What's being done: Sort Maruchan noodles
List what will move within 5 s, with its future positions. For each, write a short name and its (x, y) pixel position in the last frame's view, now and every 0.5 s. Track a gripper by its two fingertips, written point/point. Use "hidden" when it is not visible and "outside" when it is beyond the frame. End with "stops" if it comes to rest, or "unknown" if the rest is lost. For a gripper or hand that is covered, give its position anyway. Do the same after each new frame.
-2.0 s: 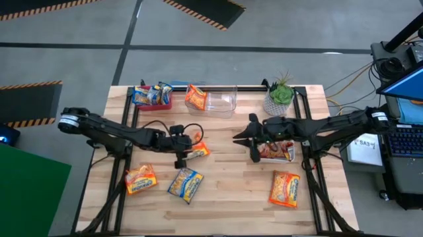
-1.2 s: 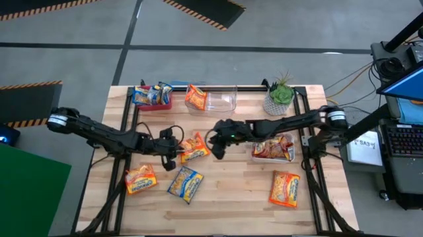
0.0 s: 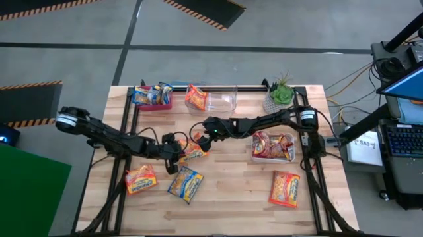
orange Maruchan noodle packet: (192, 147) (190, 146) (187, 145) (187, 145) (186, 145) (186, 145) (186, 145) (186, 144) (188, 139) (190, 120) (197, 99)
robot's left gripper: (185, 154)/(185, 156) (182, 152)/(183, 154) (181, 151)/(181, 152) (181, 150)/(181, 152) (181, 150)/(182, 152) (182, 150)/(182, 152) (182, 150)/(183, 152) (183, 148)/(183, 149) (178, 141)/(179, 143) (165, 128)/(165, 130) (155, 117)/(156, 119)
robot's right gripper: (197, 140)/(203, 132) (195, 143)/(200, 136) (194, 142)/(199, 135) (192, 139)/(197, 132) (189, 143)/(193, 137) (188, 142)/(190, 139) (189, 142)/(189, 141) (188, 143)/(188, 142) (189, 139)/(189, 138) (192, 118)/(192, 118) (199, 86)/(200, 86)

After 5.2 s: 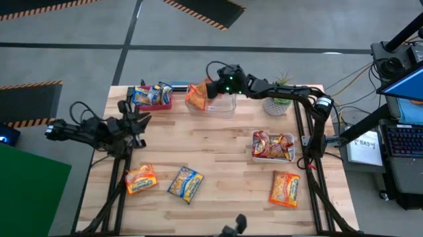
orange Maruchan noodle packet: (201, 93) (223, 98) (229, 99) stops
robot's left gripper: (151, 114)/(152, 116) (152, 113)/(153, 115) (152, 113)/(153, 116) (153, 114)/(153, 116) (154, 111)/(155, 113) (167, 120)/(168, 122) (181, 144)/(181, 146) (187, 154)/(187, 155) (183, 168)/(183, 170) (178, 175)/(182, 179) (178, 171)/(186, 178)
robot's right gripper: (207, 85)/(207, 84) (221, 89)/(222, 89) (228, 89)/(229, 88) (230, 87)/(233, 86) (229, 87)/(232, 85) (226, 122)/(228, 118) (236, 140)/(237, 136) (241, 139)/(241, 135) (249, 133)/(249, 129) stops

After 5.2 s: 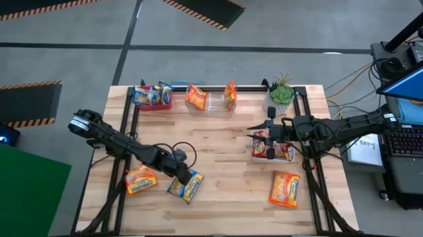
blue Maruchan noodle packet: (185, 184) (185, 184) (185, 184) (184, 184) (183, 180) (179, 154) (163, 109) (146, 92) (142, 91) (142, 94) (142, 96)
robot's left gripper: (180, 171)/(188, 177) (181, 169)/(189, 175) (181, 170)/(189, 176) (184, 173)/(187, 175) (186, 173)/(186, 173) (184, 148)/(184, 148) (168, 101)/(168, 102) (140, 76)/(140, 76) (139, 75)/(139, 76) (146, 85)/(146, 85) (149, 87)/(149, 87)

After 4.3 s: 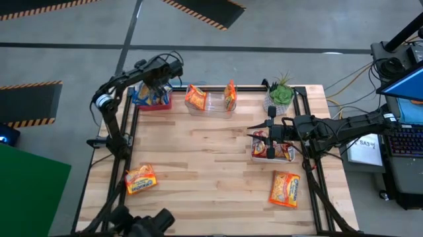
orange Maruchan noodle packet: (284, 189) (284, 189) (284, 189) (284, 189) (284, 189) (284, 189) (284, 189) (284, 189) (284, 189) (274, 186) (255, 181)
robot's left gripper: (143, 81)/(143, 81) (149, 88)/(149, 88) (146, 81)/(148, 84) (140, 86)/(143, 88) (142, 96)/(145, 98) (151, 91)/(153, 93) (186, 122)/(187, 125) (188, 153)/(188, 157) (184, 158)/(184, 161) (186, 158)/(186, 162) (193, 159)/(193, 163)
robot's right gripper: (247, 134)/(247, 129) (247, 134)/(247, 129) (247, 134)/(247, 129) (247, 134)/(247, 129) (247, 134)/(247, 129) (247, 134)/(247, 129) (241, 138)/(241, 134) (243, 162)/(244, 159) (279, 197)/(280, 193) (288, 194)/(288, 190) (231, 169)/(231, 164)

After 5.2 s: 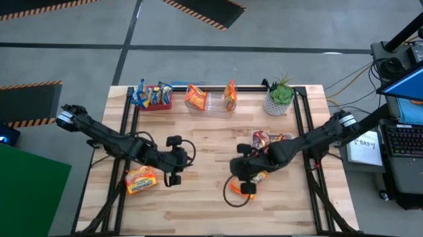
orange Maruchan noodle packet: (249, 180) (247, 180) (242, 176) (241, 176) (240, 176) (237, 175) (234, 175) (232, 174) (232, 173) (229, 164) (216, 157)
robot's left gripper: (192, 160)/(192, 164) (193, 161)/(193, 165) (194, 160)/(195, 164) (196, 161)/(196, 165) (198, 163)/(198, 166) (199, 163)/(199, 166) (212, 162)/(212, 166) (224, 158)/(225, 161) (233, 169)/(232, 172) (228, 162)/(228, 165) (209, 149)/(209, 153)
robot's right gripper: (234, 175)/(233, 171) (261, 188)/(260, 184) (227, 168)/(227, 164) (228, 169)/(227, 165) (253, 184)/(252, 180) (232, 175)/(232, 171) (215, 159)/(214, 155) (221, 166)/(221, 162) (225, 162)/(225, 161) stops

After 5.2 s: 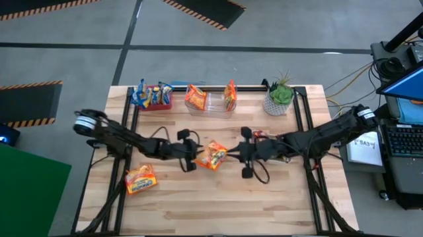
orange Maruchan noodle packet: (211, 155) (212, 155) (212, 155) (212, 155) (213, 155) (213, 155) (212, 156) (211, 156) (207, 138) (209, 104) (213, 92)
robot's left gripper: (203, 147)/(204, 150) (202, 155)/(202, 158) (204, 161)/(204, 164) (205, 163)/(205, 167) (204, 163)/(204, 167) (204, 162)/(204, 165) (204, 161)/(204, 164) (204, 161)/(204, 164) (201, 154)/(201, 158) (189, 134)/(190, 138) (174, 116)/(176, 120)
robot's right gripper: (226, 154)/(226, 153) (225, 143)/(225, 143) (221, 147)/(221, 147) (221, 147)/(224, 143) (217, 146)/(224, 139) (211, 155)/(216, 149) (209, 156)/(213, 152) (211, 153)/(211, 153) (212, 136)/(212, 136) (216, 100)/(216, 100) (217, 87)/(217, 87)

